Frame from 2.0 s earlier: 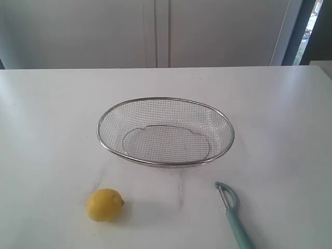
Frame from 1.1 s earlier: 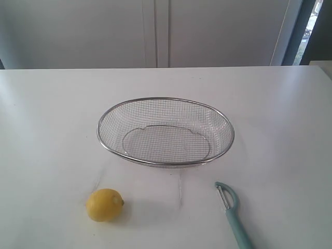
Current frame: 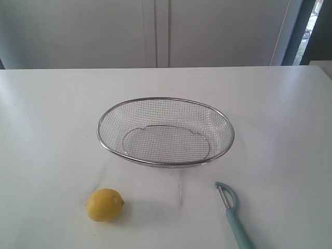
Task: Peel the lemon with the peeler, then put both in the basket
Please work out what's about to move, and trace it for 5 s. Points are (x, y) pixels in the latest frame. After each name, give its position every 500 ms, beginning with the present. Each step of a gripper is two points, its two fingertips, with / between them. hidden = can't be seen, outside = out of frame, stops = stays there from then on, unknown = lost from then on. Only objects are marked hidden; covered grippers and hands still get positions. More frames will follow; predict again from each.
robot's right gripper: outside outside outside outside outside outside outside outside (292, 200)/(292, 200) (253, 210)/(253, 210) (236, 228)/(236, 228)

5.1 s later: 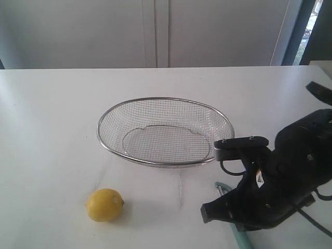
robot's right gripper: (238, 227)/(238, 227) (232, 220)/(232, 220) (224, 220)/(244, 217) (227, 227)/(249, 222) (227, 232)/(249, 227) (227, 232)/(248, 227) (222, 227)/(244, 222) (222, 227)/(244, 222) (227, 233)/(247, 229) (231, 232)/(243, 230) (232, 233)/(245, 231)

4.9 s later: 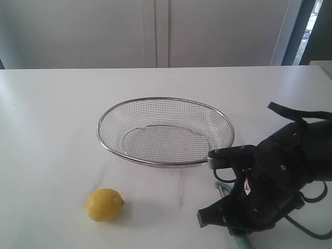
teal peeler: (234, 219) (244, 211) (243, 178) (237, 158) (234, 153) (229, 141) (229, 125) (233, 113) (231, 108) (220, 113) (218, 114)
robot's right gripper: (230, 232)/(243, 229) (241, 224)/(255, 221) (240, 186)/(254, 184) (231, 163)/(244, 161) (230, 163)/(244, 160) (223, 152)/(236, 150) (226, 131)/(239, 129) (239, 108)/(252, 106) (220, 119)/(231, 119) (215, 120)/(225, 120) (215, 120)/(225, 120)

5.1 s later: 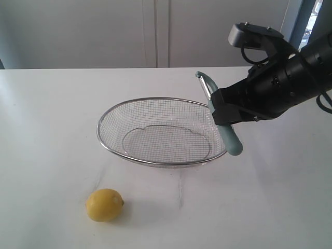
robot's left gripper: outside outside outside outside outside outside (24, 176)/(26, 177) (57, 197)/(59, 198) (72, 210)/(73, 211) (78, 198)/(79, 200) (73, 198)/(74, 200)

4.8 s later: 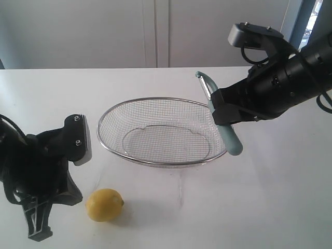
robot's left gripper: (77, 199)/(77, 201) (70, 184)/(71, 186) (83, 170)/(84, 172) (97, 179)/(97, 181) (103, 189)/(104, 192) (103, 176)/(102, 216) (105, 179)/(104, 220) (105, 187)/(104, 226) (106, 188)/(106, 226) (106, 193)/(106, 231) (106, 197)/(106, 229)

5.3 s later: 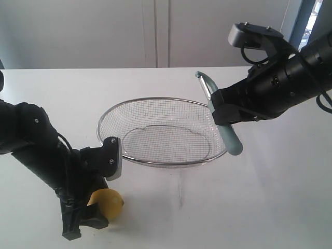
yellow lemon: (105, 205) (105, 198) (107, 177) (115, 147) (124, 111) (121, 88) (120, 85) stops
teal peeler: (218, 114) (218, 113) (218, 112) (218, 115) (218, 116) (218, 110) (214, 113) (203, 121) (187, 128) (167, 134) (156, 135)
robot's left gripper: (106, 197)/(106, 229) (106, 196)/(106, 228) (107, 166)/(108, 200) (118, 144)/(125, 176) (127, 104)/(137, 128) (127, 87)/(135, 104) (128, 86)/(135, 105) stops
robot's right gripper: (215, 120)/(225, 119) (215, 120)/(225, 119) (215, 119)/(225, 118) (214, 120)/(225, 119) (214, 123)/(225, 122) (215, 115)/(225, 114) (211, 115)/(221, 115) (199, 129)/(209, 131) (186, 129)/(196, 132) (160, 139)/(170, 141) (148, 136)/(158, 139)

